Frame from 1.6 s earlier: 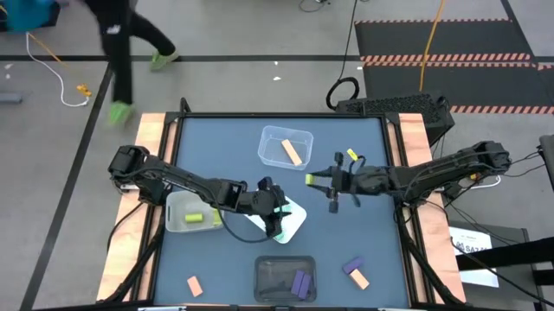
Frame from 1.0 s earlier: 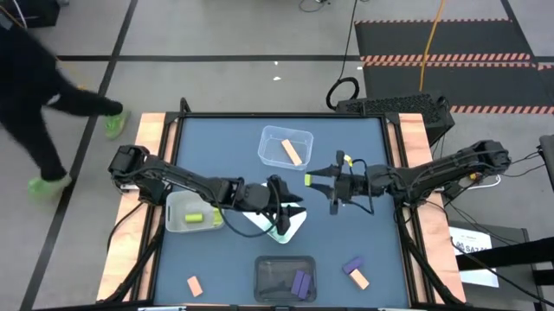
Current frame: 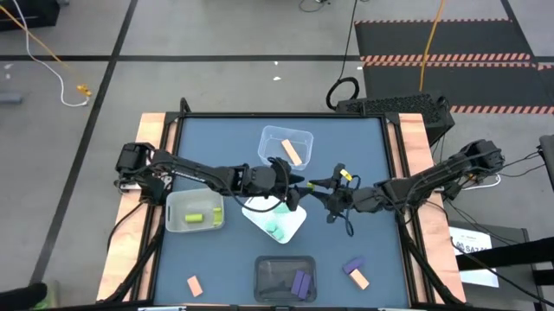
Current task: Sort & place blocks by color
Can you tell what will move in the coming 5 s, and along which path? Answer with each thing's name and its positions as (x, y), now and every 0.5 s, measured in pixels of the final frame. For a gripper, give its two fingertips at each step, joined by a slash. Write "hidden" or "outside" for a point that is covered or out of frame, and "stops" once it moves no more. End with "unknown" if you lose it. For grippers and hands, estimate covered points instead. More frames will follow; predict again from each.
small lime green block: (311, 186) (308, 182) (305, 178) (295, 180) (274, 190) (251, 201) (222, 210) hidden (203, 204) stops
robot's left gripper: (305, 179)/(312, 189) (307, 181)/(311, 187) (308, 182)/(309, 184) (302, 174)/(303, 176) (291, 171)/(291, 174) (248, 200)/(250, 203) (211, 205)/(214, 207) (194, 206)/(202, 210) (197, 221)/(207, 227) (194, 267)/(205, 269) (193, 288)/(205, 288)
robot's right gripper: (308, 189)/(309, 182) (303, 187)/(305, 181) (303, 190)/(306, 179) (314, 188)/(317, 177) (316, 189)/(320, 179) (312, 214)/(312, 203) (313, 221)/(313, 210) (313, 221)/(313, 210) (313, 221)/(313, 211) stops

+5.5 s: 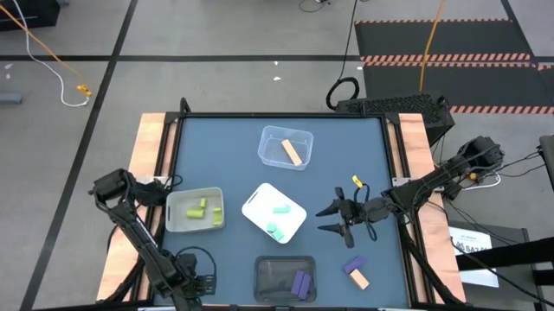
peach block: hidden hidden hidden hidden hidden (292, 198) (293, 169) (293, 139) (294, 140) (293, 143) (295, 137)
robot's left gripper: (185, 291)/(198, 291) (187, 287)/(199, 287) (194, 282)/(202, 282) (231, 254)/(237, 256) (285, 213)/(287, 220) (295, 200)/(296, 209) (297, 162)/(301, 169) (295, 138)/(299, 144) (295, 138)/(299, 144) (294, 139)/(299, 144) (292, 135)/(299, 143)
robot's right gripper: (317, 227)/(316, 216) (317, 227)/(316, 216) (317, 227)/(316, 216) (317, 227)/(316, 216) (317, 226)/(315, 215) (315, 218)/(314, 206) (314, 183)/(320, 167) (295, 154)/(305, 138) (289, 150)/(298, 137) (291, 148)/(295, 142) (294, 144)/(296, 141)

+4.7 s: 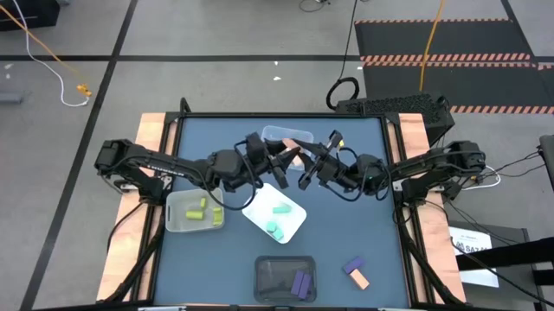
peach block: (292, 145) (297, 132) (302, 118) (295, 127) (285, 140) (275, 152) (271, 157) stops
purple block: (353, 264) (353, 264) (353, 264) (353, 264) (353, 264) (353, 264) (353, 264) (353, 264) (353, 264) (352, 264) (339, 247)
robot's left gripper: (294, 139)/(300, 146) (292, 135)/(298, 143) (284, 154)/(290, 162) (272, 169)/(279, 177) (272, 170)/(279, 178) (268, 173)/(274, 181) (267, 173)/(273, 181) (265, 174)/(272, 182) (266, 184)/(272, 192) (265, 191)/(271, 200) (265, 193)/(271, 201)
robot's right gripper: (292, 148)/(294, 145) (298, 134)/(300, 132) (306, 115)/(308, 113) (298, 124)/(299, 122) (289, 138)/(290, 136) (294, 147)/(298, 138) (333, 200)/(338, 193) (357, 250)/(357, 238) (363, 266)/(358, 254) (357, 267)/(352, 257) (352, 253)/(350, 248)

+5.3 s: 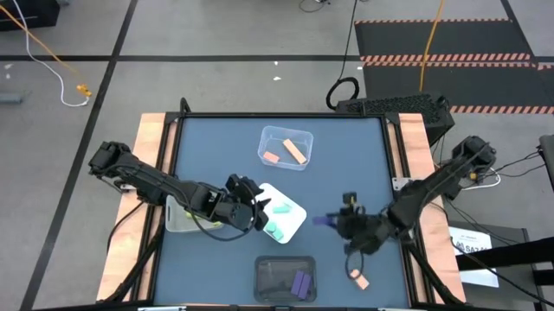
purple block: (324, 221) (300, 175) (299, 178) (301, 176) (303, 172) (305, 172) (300, 175) (298, 174) (299, 169) (304, 167) (297, 216)
robot's left gripper: (265, 191)/(271, 199) (273, 193)/(279, 201) (281, 189)/(287, 197) (289, 186)/(294, 195) (289, 183)/(295, 191) (291, 175)/(299, 186) (296, 176)/(302, 183) (297, 175)/(299, 177) (297, 173)/(299, 175) (301, 155)/(303, 157) (297, 222)/(297, 225)
robot's right gripper: (327, 223)/(327, 218) (300, 178)/(302, 172) (299, 180)/(301, 175) (305, 173)/(307, 167) (305, 173)/(307, 168) (308, 174)/(310, 168) (302, 177)/(304, 172) (301, 178)/(303, 172) (309, 178)/(315, 165) (324, 188)/(332, 177) (317, 210)/(322, 200)

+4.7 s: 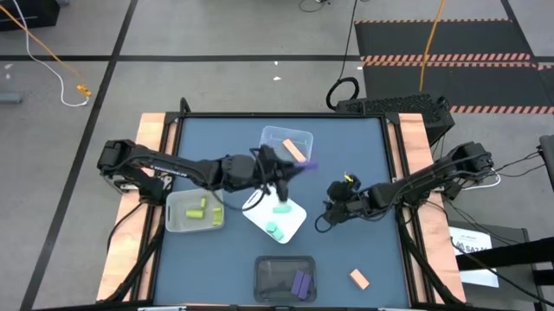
purple block: (306, 167) (291, 250) hidden hidden hidden hidden (271, 291) stops
peach block: (359, 279) (359, 279) (359, 279) (359, 279) (359, 279) (359, 279) (359, 279) (359, 279) hidden (343, 257) (331, 223)
robot's left gripper: (302, 164)/(303, 166) (286, 252)/(286, 255) (277, 279)/(278, 282) (277, 272)/(280, 284) (279, 269)/(281, 282) (284, 261)/(287, 274) (284, 263)/(287, 275) (284, 264)/(286, 277) (280, 265)/(282, 278) (280, 265)/(281, 278) (287, 249)/(290, 261)
robot's right gripper: (323, 199)/(330, 189) (316, 222)/(319, 211) (338, 268)/(337, 258) (356, 290)/(353, 279) (356, 297)/(350, 281) (344, 288)/(340, 268) (344, 274)/(344, 259) (359, 281)/(366, 271) (354, 282)/(362, 274) (354, 278)/(358, 273) (327, 223)/(329, 216)

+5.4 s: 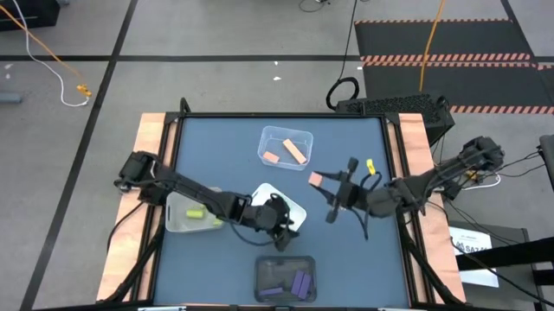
peach block: (315, 179) (310, 148) (305, 136) (300, 136) (299, 141) stops
robot's left gripper: (294, 224)/(299, 235) (294, 206)/(300, 217) (286, 182)/(293, 195) (282, 166)/(290, 178) (272, 167)/(281, 178) (246, 187)/(255, 197) (241, 180)/(249, 192) (226, 169)/(233, 182) (207, 154)/(213, 167) (200, 146)/(206, 161) (190, 123)/(199, 139)
robot's right gripper: (312, 182)/(316, 174) (308, 148)/(312, 142) (298, 140)/(302, 135) (294, 140)/(300, 132) (296, 151)/(303, 141) (303, 186)/(305, 175) (324, 211)/(322, 197) (330, 212)/(329, 198) (330, 199)/(331, 187) (334, 192)/(335, 180) (335, 180)/(338, 169)

